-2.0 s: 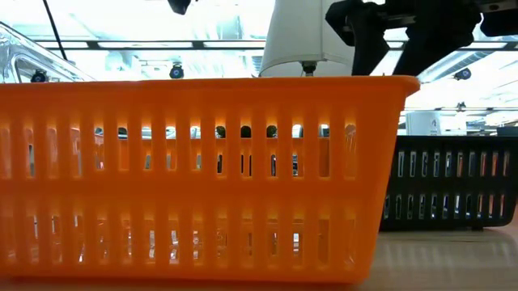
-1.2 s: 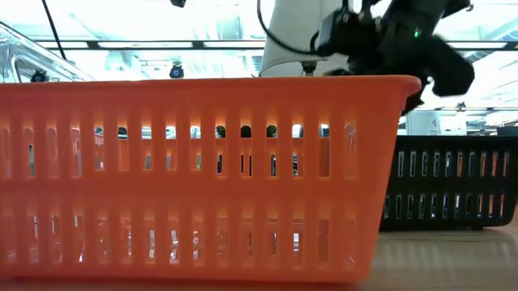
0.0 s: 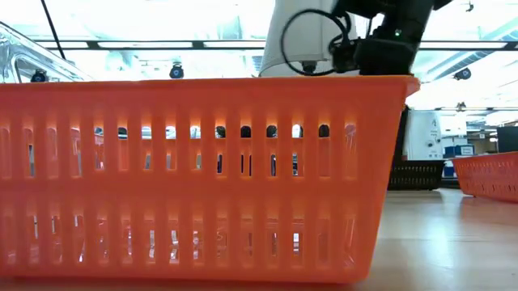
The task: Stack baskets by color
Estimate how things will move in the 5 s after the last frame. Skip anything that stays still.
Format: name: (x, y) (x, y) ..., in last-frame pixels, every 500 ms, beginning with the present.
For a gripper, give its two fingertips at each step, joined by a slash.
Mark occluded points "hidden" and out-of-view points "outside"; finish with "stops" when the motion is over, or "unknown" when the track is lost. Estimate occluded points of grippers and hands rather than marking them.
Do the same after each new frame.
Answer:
black slotted basket: (352, 141) (375, 121) (390, 133) (394, 147) (399, 162) (402, 169) stops
robot's left gripper: outside outside outside outside outside outside outside outside outside (280, 20)/(282, 6) (268, 80)/(265, 69)
robot's right gripper: (358, 137)/(358, 137) (386, 131)/(386, 131) (409, 128)/(409, 128) (412, 128)/(413, 128) (409, 140)/(419, 138) (418, 142)/(423, 141) (422, 146)/(422, 146) (402, 122)/(402, 122) (431, 110)/(431, 110) (492, 118)/(493, 122) (485, 155)/(490, 153)

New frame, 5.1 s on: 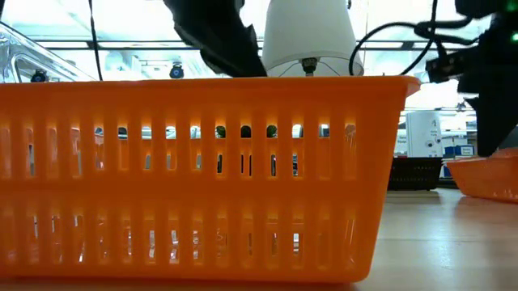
orange slotted basket: (185, 178) (185, 178) (185, 178) (185, 178) (185, 178) (185, 178) (263, 178) (294, 178) stops
orange slotted basket: (501, 176) (495, 168) (498, 176) (492, 175) (463, 138) (433, 96) (432, 94) (406, 83) (363, 65) (321, 48) (298, 86)
robot's left gripper: (267, 90)/(263, 80) (249, 101)/(238, 86) (250, 98)/(238, 82) (257, 100)/(248, 86) (258, 99)/(246, 83) (258, 160)/(250, 154) (281, 152)/(281, 152) (284, 154)/(286, 154) (280, 100)/(285, 97) (255, 12)/(260, 6) (225, 4)/outside
robot's right gripper: (487, 165)/(491, 161) (494, 192)/(498, 182) (487, 173)/(493, 167) (481, 183)/(484, 179) (460, 140)/(460, 140) (435, 92)/(435, 92) (439, 90)/(439, 90) (438, 90)/(438, 90) (430, 81)/(430, 81) (353, 35)/(353, 35) (326, 82)/(326, 82)

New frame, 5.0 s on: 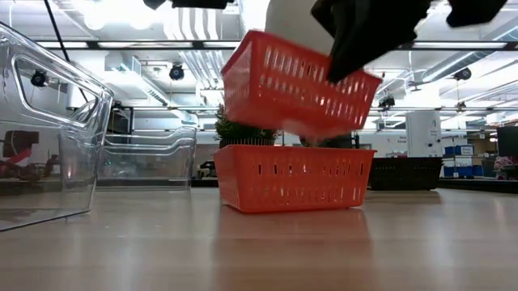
orange slotted basket: (298, 86) (288, 129) (290, 158) (291, 170) stops
robot's left gripper: (225, 4)/outside (223, 10)/(230, 6) (223, 8)/(230, 3) (237, 7)/outside outside outside outside outside outside outside outside
robot's right gripper: (326, 82)/(326, 82) (313, 124)/(310, 123) (312, 92)/(301, 91) (328, 92)/(328, 92) (353, 35)/(353, 35) (364, 41)/(364, 41) (368, 48)/(368, 48) stops

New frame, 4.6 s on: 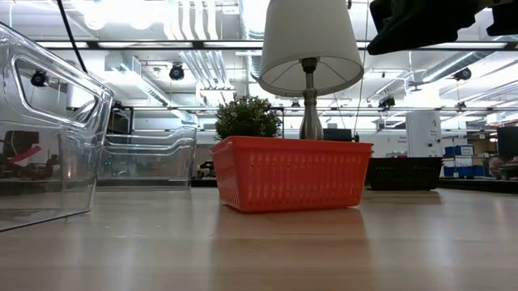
clear plastic bin: (31, 131) (33, 130) (28, 115) (44, 78) (83, 55) (130, 49) (167, 32) (175, 15) (178, 42) (152, 68) (131, 83)
robot's left gripper: outside outside outside outside outside (146, 21)/(146, 21) (187, 2)/(187, 2) outside (183, 33)/(183, 33) (160, 55)/(160, 55) (137, 72)/(137, 72)
robot's right gripper: (370, 49)/(369, 49) (370, 49)/(370, 49) (372, 53)/(371, 53) (376, 61)/(376, 61) (394, 39)/(394, 39) (405, 24)/(405, 24) (406, 23)/(406, 23) (405, 23)/(405, 23) (405, 24)/(405, 24) (406, 25)/(405, 25) (403, 27)/(403, 27)

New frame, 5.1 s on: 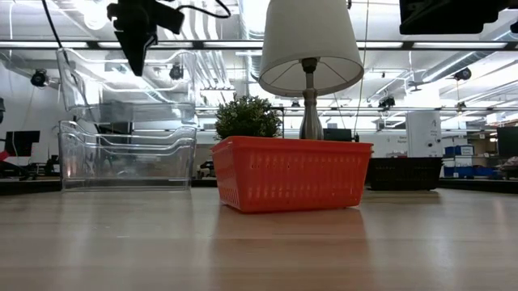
clear plastic bin: (128, 86) (129, 94) (130, 101) (132, 105) (134, 107) (128, 118) (128, 129) (128, 139) (127, 143) stops
robot's left gripper: (138, 75)/(138, 75) (141, 90)/(141, 90) (141, 94)/(141, 94) (141, 94)/(141, 94) (144, 95)/(144, 95) (136, 106)/(136, 106) (141, 109)/(141, 109) (142, 110)/(141, 110) (190, 94)/(192, 94) (260, 46)/(262, 45) (270, 31)/(271, 31)
robot's right gripper: (403, 27)/(403, 27) (403, 28)/(403, 28) (403, 28)/(403, 28) (403, 28)/(403, 28) (403, 28)/(403, 28) (403, 28)/(403, 28) (403, 28)/(403, 28) (403, 29)/(403, 29) (405, 36)/(405, 36) (406, 42)/(406, 42) (477, 24)/(476, 24)

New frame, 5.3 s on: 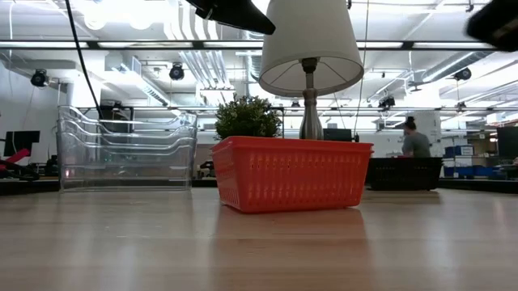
orange slotted basket: hidden hidden hidden hidden hidden (365, 61) (303, 69) (290, 92) (292, 116) (292, 139) (293, 162)
robot's left gripper: (270, 29)/(272, 29) (265, 10)/(266, 8) outside outside outside outside outside outside outside outside outside
robot's right gripper: outside outside outside outside outside (412, 58)/(412, 59) (323, 60)/(322, 60) (318, 96)/(318, 96) (321, 107)/(318, 107) (322, 103)/(312, 104) (336, 97)/(335, 97)

